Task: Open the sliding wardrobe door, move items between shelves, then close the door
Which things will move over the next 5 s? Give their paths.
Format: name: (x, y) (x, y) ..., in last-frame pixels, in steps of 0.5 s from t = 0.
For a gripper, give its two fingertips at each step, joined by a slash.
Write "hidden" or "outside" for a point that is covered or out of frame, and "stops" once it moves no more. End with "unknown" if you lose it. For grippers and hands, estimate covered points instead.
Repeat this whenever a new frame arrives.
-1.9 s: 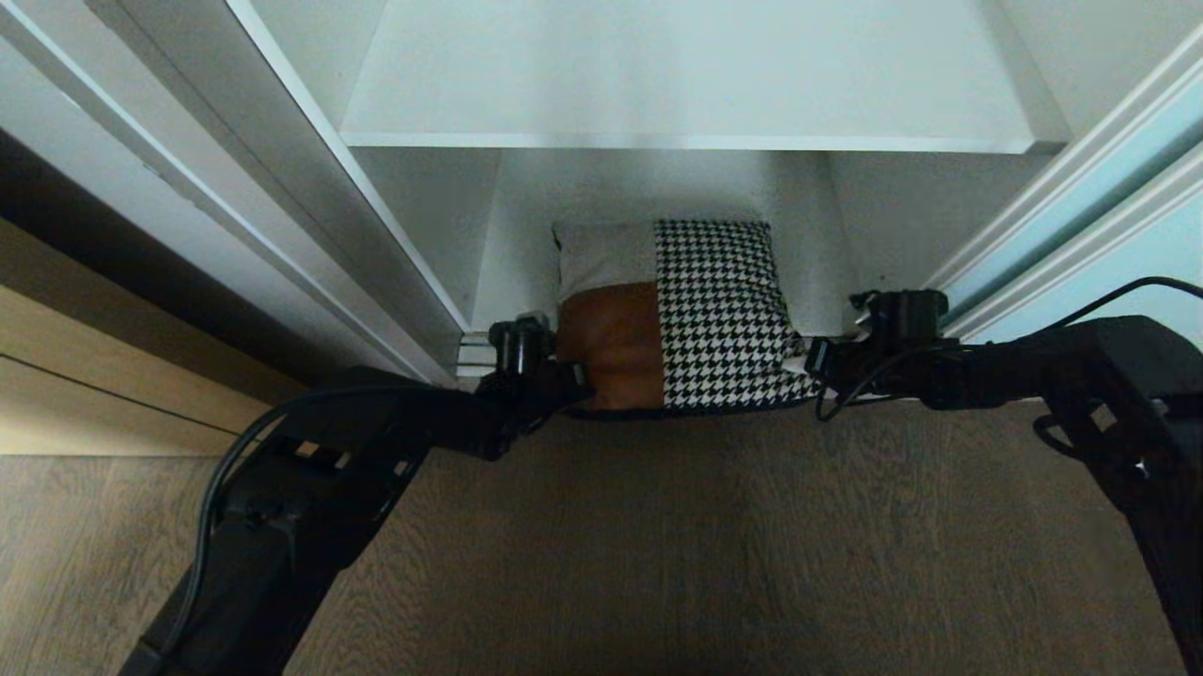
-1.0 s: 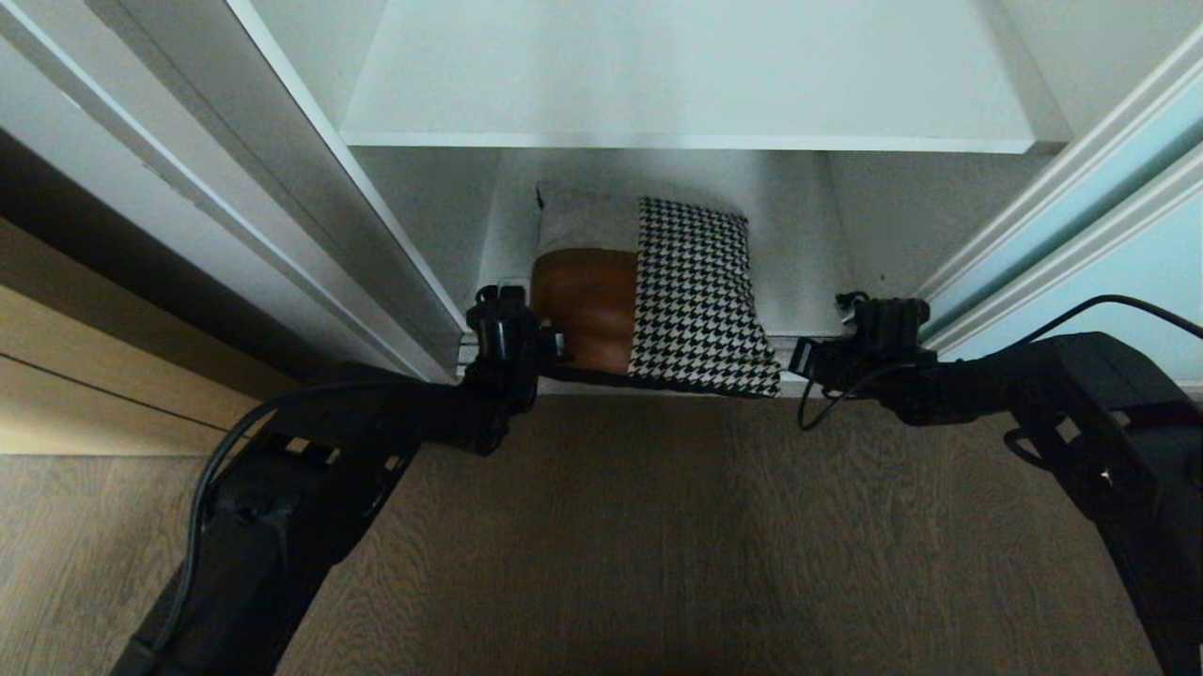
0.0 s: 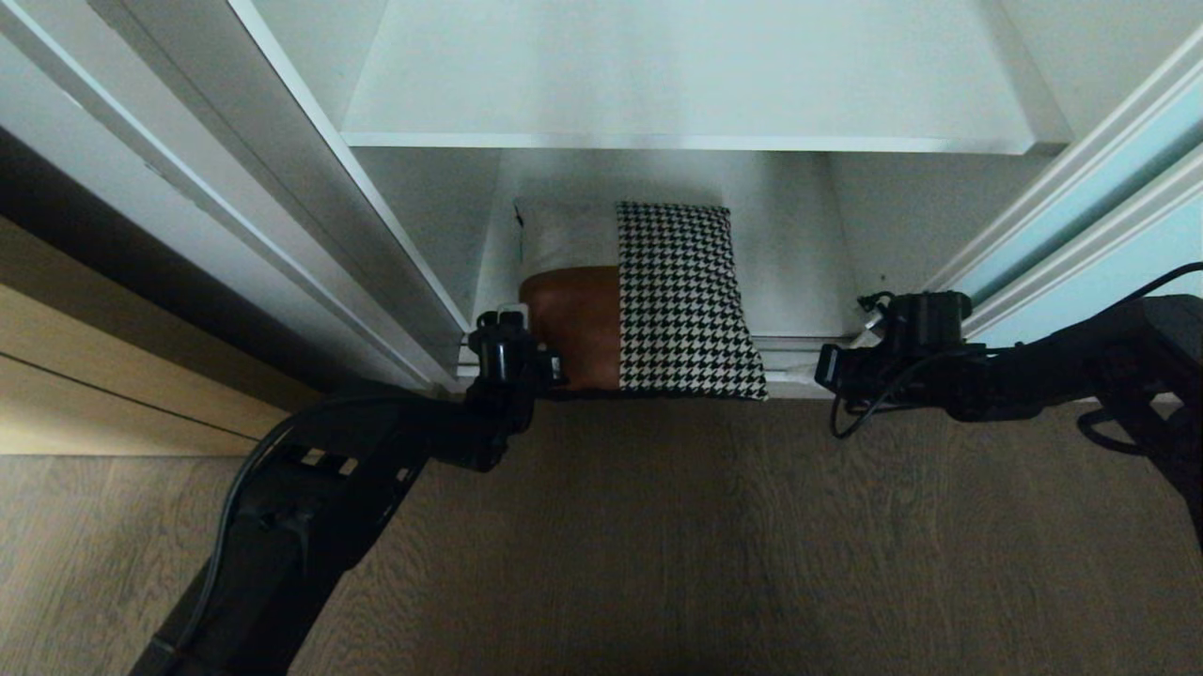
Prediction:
brown and houndstooth patchwork cushion: (632, 300) (632, 300) (632, 301) (635, 302) (648, 299) (638, 299) (635, 299) (637, 303) (642, 313) (653, 333) (655, 338)
light blue sliding wardrobe door: (1109, 308) (1109, 308) (1109, 308) (1109, 308) (1109, 308) (1109, 308) (1109, 308) (1109, 319) (1109, 343) (1112, 388) (1113, 398)
robot's left gripper: (534, 350)/(538, 350) (533, 353)/(537, 353) (535, 358)/(539, 358) (534, 358)/(538, 357) (560, 354)/(564, 354) (540, 350)/(543, 350) stops
robot's right gripper: (796, 376)/(797, 376) (806, 382)/(807, 382) (800, 399)/(800, 399) (797, 407)/(798, 407) (774, 421)/(775, 421) (730, 419)/(731, 419) (718, 425)/(719, 425) (718, 422)/(719, 422) (719, 420)/(720, 420) (718, 415)/(719, 415) (710, 425)/(710, 426)

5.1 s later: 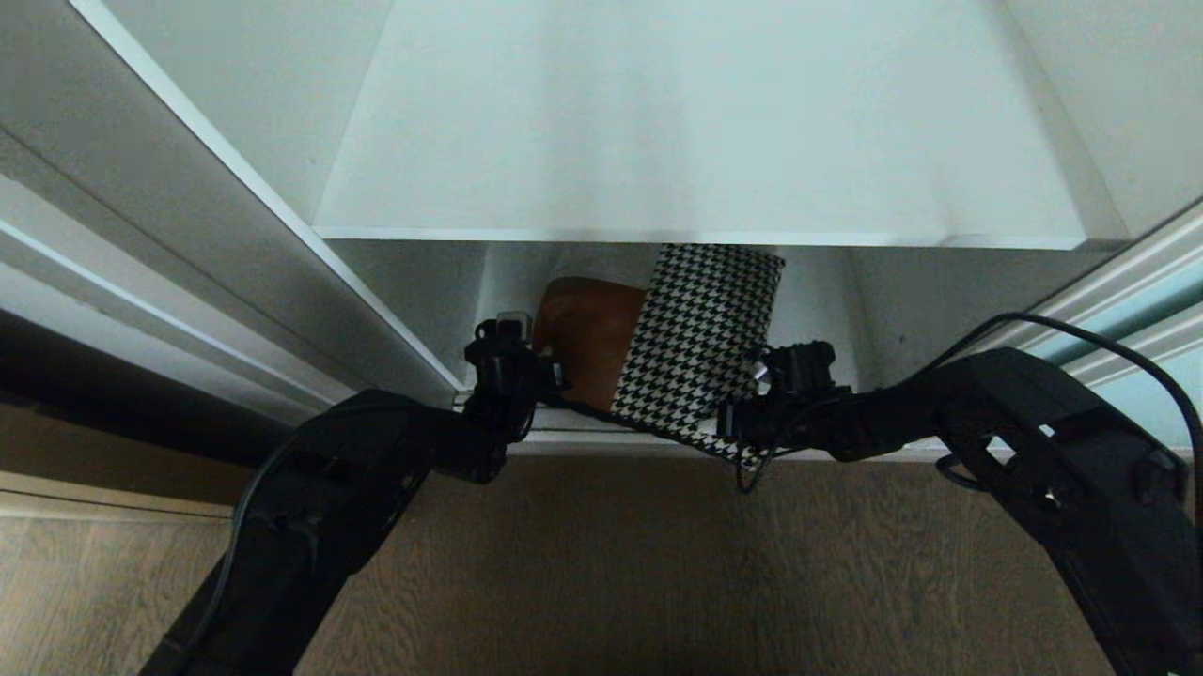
brown and houndstooth patchwork cushion: (654, 338) (648, 338) (647, 335) (645, 323) (633, 312) (627, 311) stops
robot's left gripper: (539, 352)/(543, 352) (533, 354)/(537, 354) (536, 361)/(539, 361) (542, 367)/(545, 367) (534, 355)/(538, 355) (530, 357)/(534, 357) (521, 363)/(525, 363) (521, 351)/(525, 352) (528, 359)/(532, 360) (521, 351)/(535, 352) (503, 333)/(547, 336)
robot's right gripper: (705, 429)/(706, 429) (709, 444)/(710, 444) (707, 438)/(708, 438) (721, 415)/(722, 416) (721, 376)/(722, 377) stops

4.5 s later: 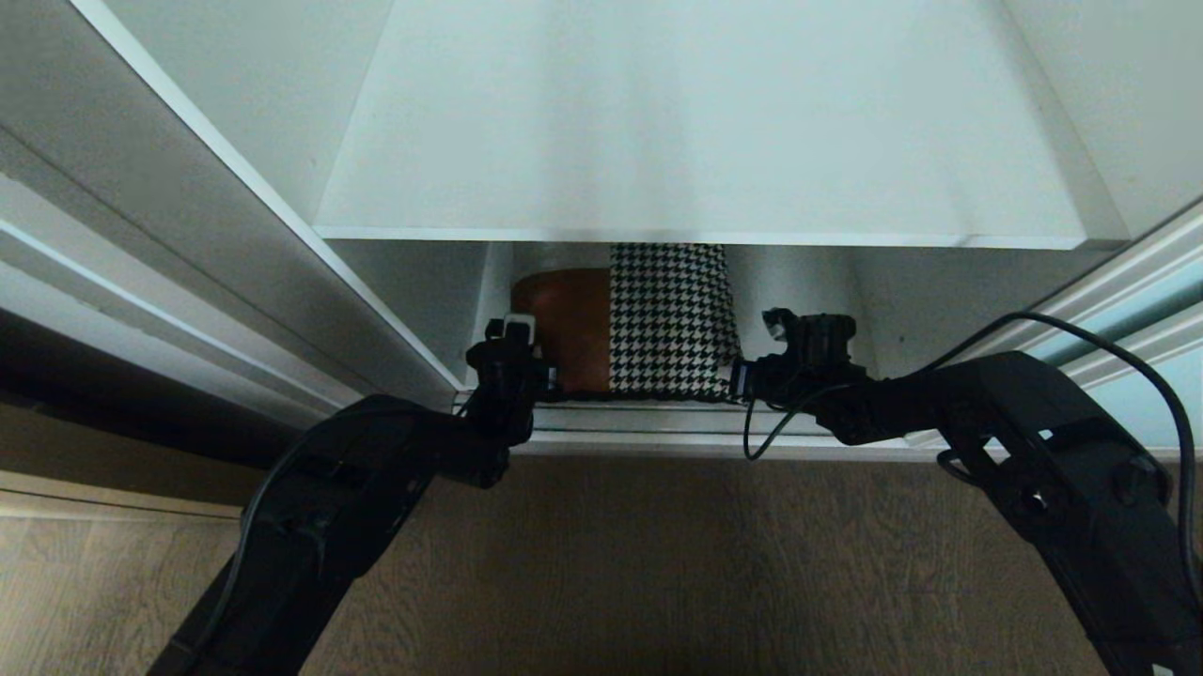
robot's left gripper: (519, 351)/(536, 352) (502, 331)/(547, 333) (494, 335)/(551, 338) (516, 359)/(578, 365) (523, 363)/(583, 369) (568, 411)/(570, 412) (550, 386)/(551, 386) (549, 356)/(550, 356) (544, 355)/(545, 355) (526, 315)/(528, 315) (474, 313)/(475, 313)
robot's right gripper: (723, 373)/(724, 373) (724, 380)/(725, 381) (707, 396)/(708, 397) (717, 399)/(718, 399) (729, 403)/(730, 403) (732, 406)/(733, 406) (736, 406)/(736, 407) (739, 399)/(739, 399) (747, 400)/(748, 400) (777, 412)/(778, 412) (827, 465)/(828, 465)

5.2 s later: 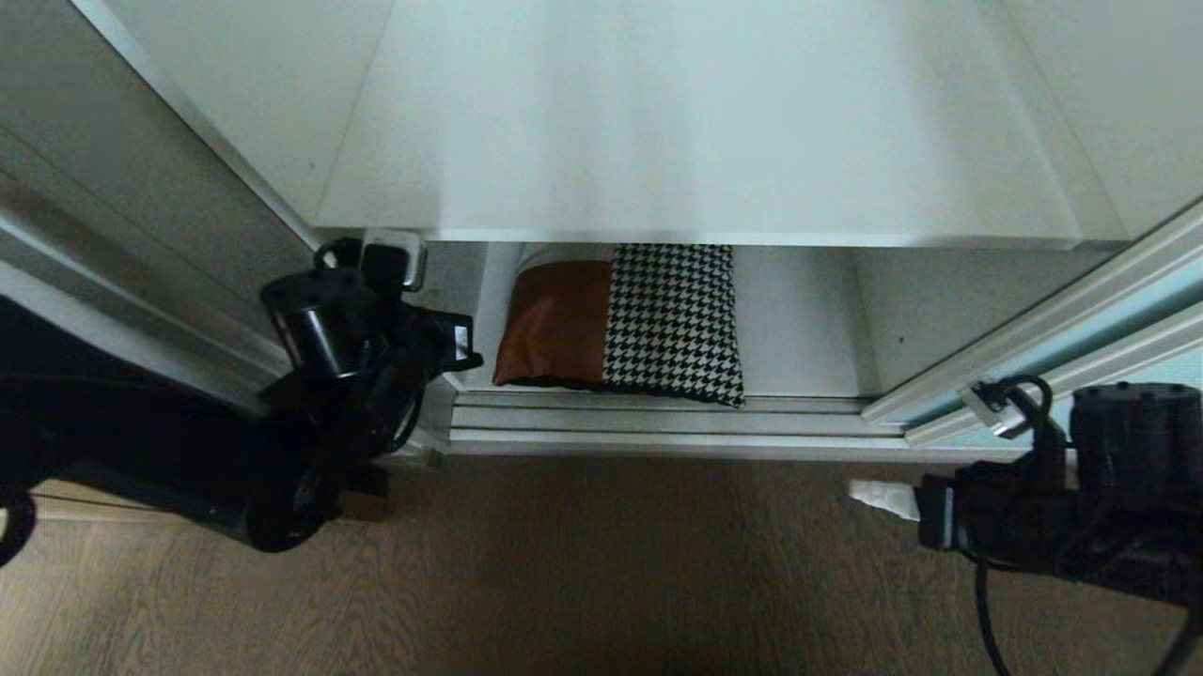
robot's left gripper: (435, 302)/(437, 303) (294, 323)/(296, 323) (21, 402)/(24, 401) outside outside outside stops
robot's right gripper: (862, 495)/(863, 495) (995, 561)/(996, 561) (1157, 657)/(1158, 657) outside outside outside outside outside outside outside outside

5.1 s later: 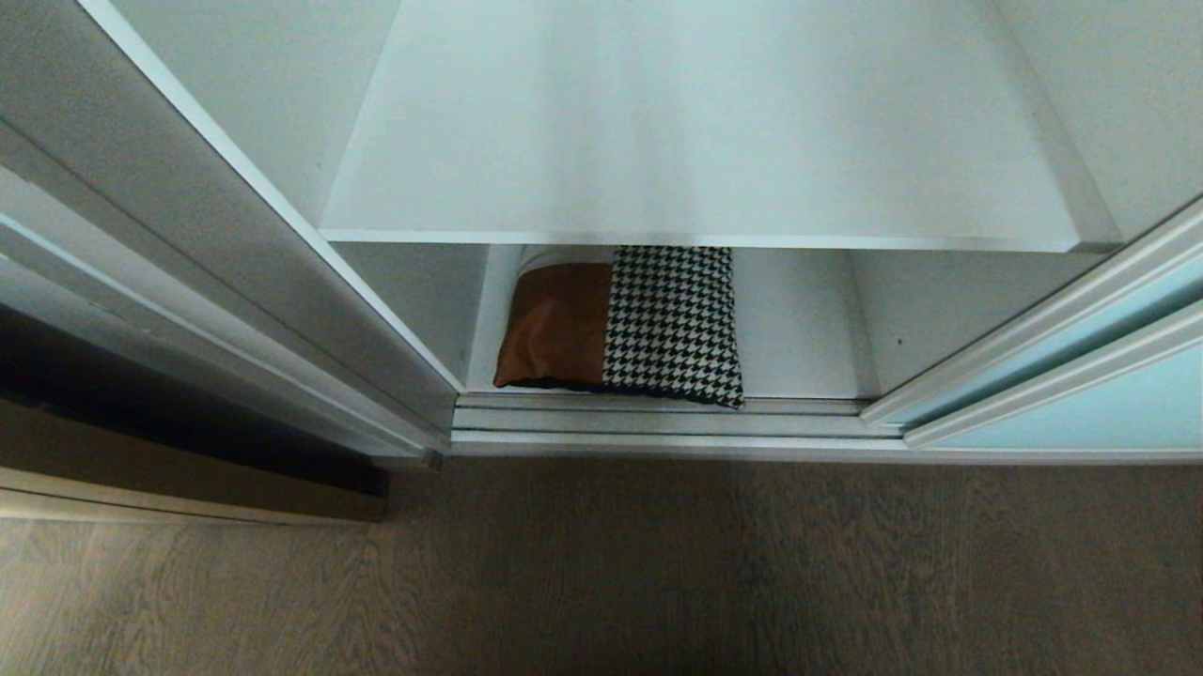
light blue sliding wardrobe door: (1113, 398) (1113, 398) (1113, 398) (1113, 398) (1113, 398) (1110, 395) (1100, 384) (1087, 371) (1077, 356) (1072, 348) (1071, 347)

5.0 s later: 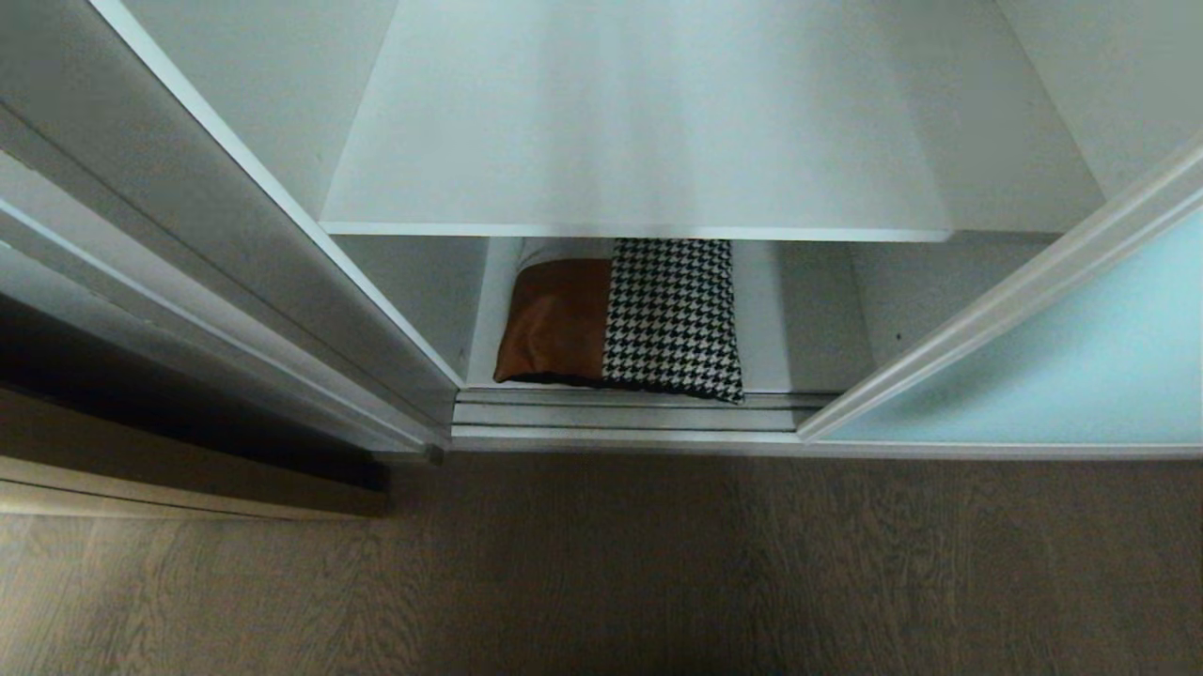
light blue sliding wardrobe door: (1071, 347) (1071, 347) (1070, 342) (1065, 326) (1054, 303) (1039, 281) (1023, 257) (986, 238) (945, 223) (916, 216) (902, 214)
robot's right gripper: outside outside outside outside outside outside (1121, 67)/(1122, 68) (999, 73)/(999, 73) (1192, 62)/(1189, 63) outside outside

